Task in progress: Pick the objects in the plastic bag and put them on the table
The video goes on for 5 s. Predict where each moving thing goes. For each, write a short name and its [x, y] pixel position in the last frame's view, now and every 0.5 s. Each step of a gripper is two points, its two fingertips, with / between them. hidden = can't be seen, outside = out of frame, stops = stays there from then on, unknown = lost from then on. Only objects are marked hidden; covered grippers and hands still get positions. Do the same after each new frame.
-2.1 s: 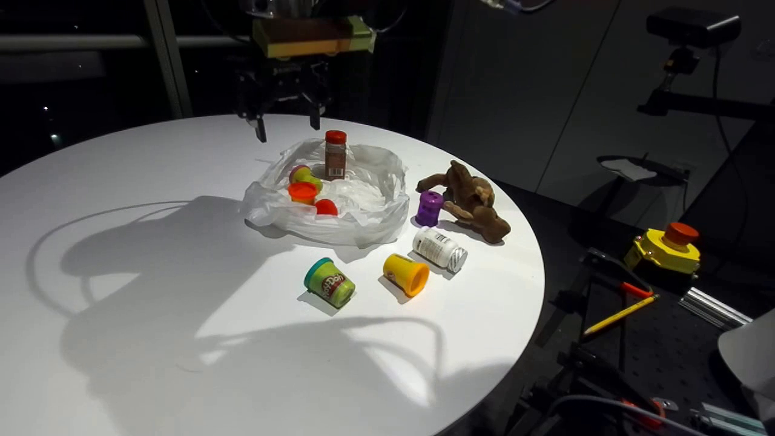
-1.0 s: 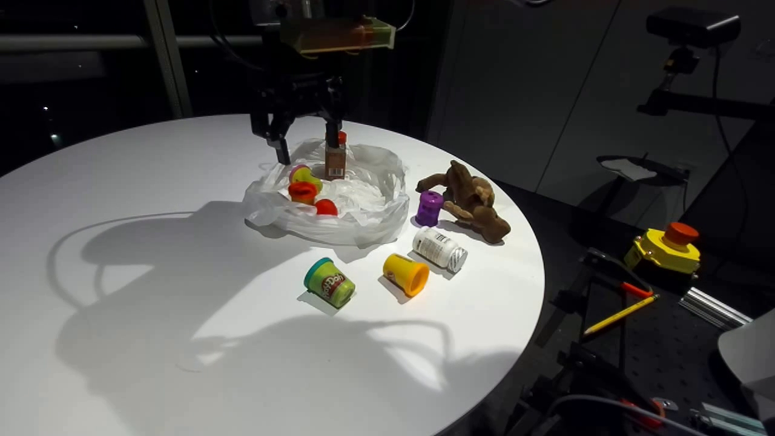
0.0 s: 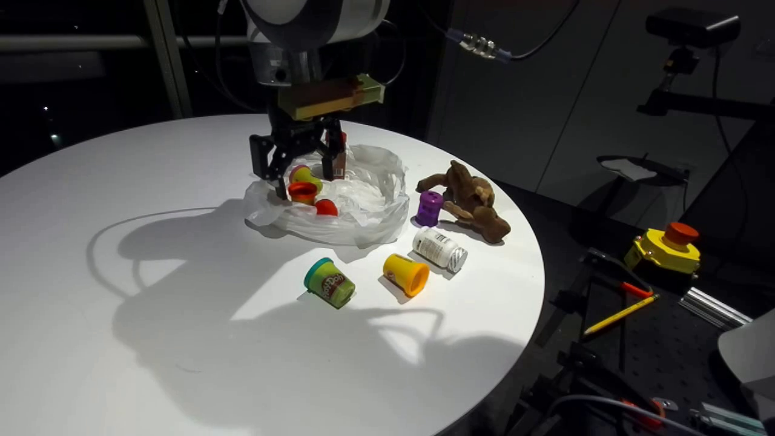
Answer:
yellow tub with red lid: [303, 197] [303, 197] [305, 196] [311, 192] [334, 184] [353, 206] [370, 248] [386, 291] [389, 299] stops
gripper: [328, 179]/[286, 197] [332, 179]/[290, 195] [324, 191]/[295, 203] [319, 188]/[295, 197] [338, 156]/[310, 167] [389, 221]/[360, 243] [399, 275]/[372, 298] [406, 259]/[364, 292] [378, 161]/[329, 181] [358, 202]/[315, 218] [346, 198]/[302, 210]

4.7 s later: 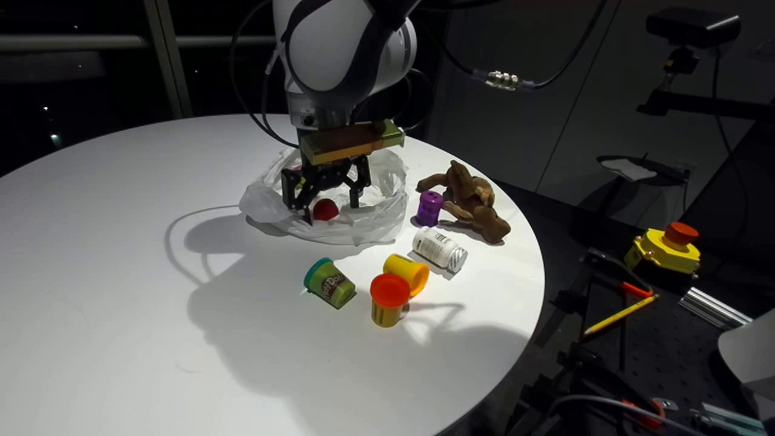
red ball: [326, 210] [326, 210] hidden [326, 210] [326, 210] [326, 210] [326, 210] [326, 208] [326, 199] [327, 191] [367, 167]
gripper: [353, 209]/[311, 224] [346, 191]/[302, 202] [349, 191]/[305, 200] [346, 176]/[300, 174] [346, 181]/[299, 174] [354, 199]/[305, 195] [349, 209]/[300, 207] [348, 202]/[301, 198] [338, 210]/[310, 208] [336, 198]/[311, 196] [378, 157]/[350, 160]

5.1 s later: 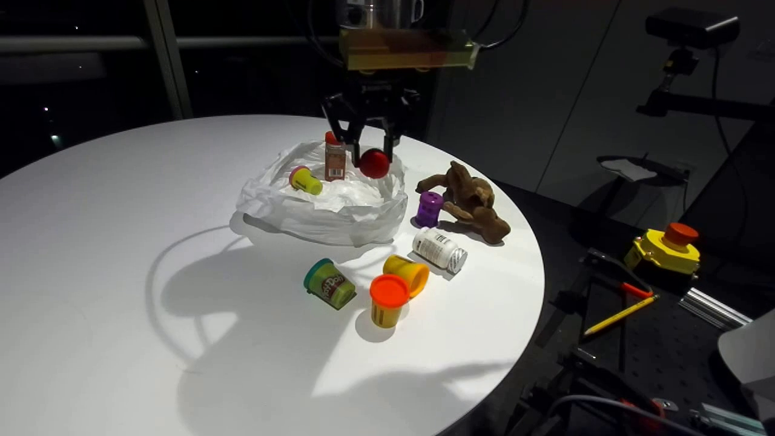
red ball: [374, 163] [437, 235] [447, 279] [443, 270] stops
yellow tub with orange rim: [406, 275] [406, 275] [406, 275] [396, 262] [368, 253] stops
gripper: [386, 159]/[358, 163] [447, 231]/[421, 244] [453, 268]/[428, 282] [451, 256]/[424, 272] [431, 205]/[381, 220] [381, 126]/[332, 136] [336, 157]/[294, 172] [328, 161]/[291, 178] [323, 171]/[295, 185] [314, 172]/[297, 181] [306, 144]/[285, 153]

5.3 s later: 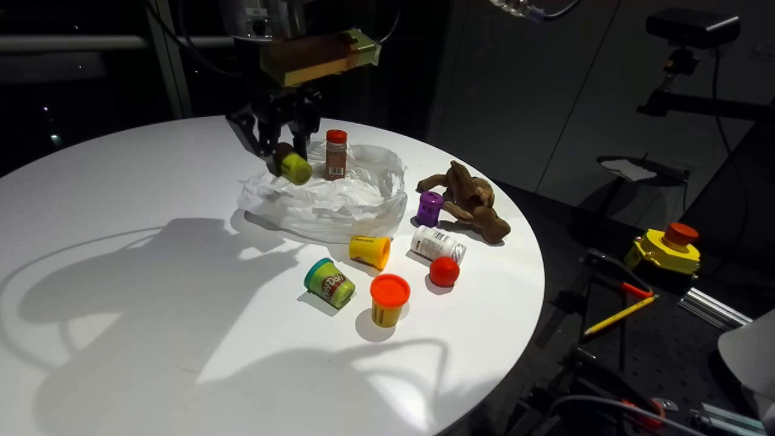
yellow-green tub with pink lid: [291, 165] [325, 277] [341, 325] [339, 325] [324, 334] [318, 342] [319, 340] [323, 333] stops
spice bottle with red cap: [335, 155] hidden hidden hidden [335, 155] [335, 155] [335, 155] [335, 155] [335, 155] [335, 151] [334, 136]
gripper: [300, 161]/[278, 172] [327, 269]/[306, 295] [350, 314]/[333, 344] [341, 301]/[319, 332] [359, 193]/[316, 222] [372, 152]/[327, 163] [347, 153]/[303, 154] [352, 135]/[310, 139] [352, 144]/[318, 150] [349, 145]/[329, 149] [342, 125]/[320, 129]

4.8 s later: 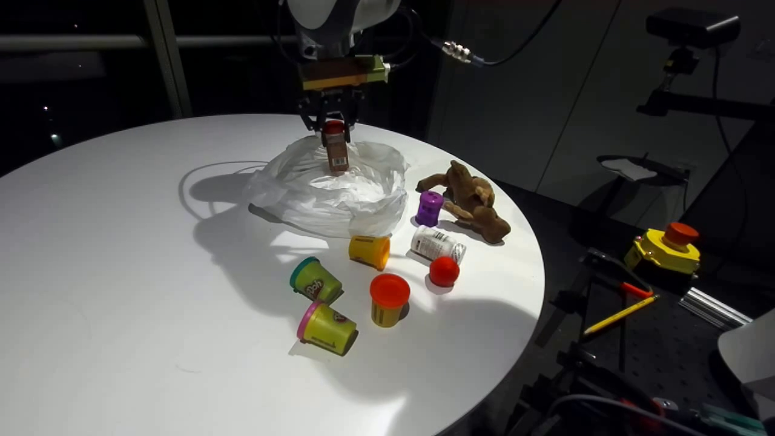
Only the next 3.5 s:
spice bottle with red cap: [335, 147] [333, 121] [368, 157] [423, 223] [447, 266] [442, 281] [435, 274] [435, 274]
green tub with teal lid: [316, 281] [329, 273] [333, 270] [333, 270] [329, 272] [324, 275] [329, 272] [320, 277]
gripper: [347, 140]/[327, 144] [342, 105]/[317, 108] [368, 123]/[341, 132] [432, 200]/[405, 215] [472, 254]/[446, 269] [459, 268]/[436, 283] [452, 257]/[423, 275] [471, 205]/[423, 232]

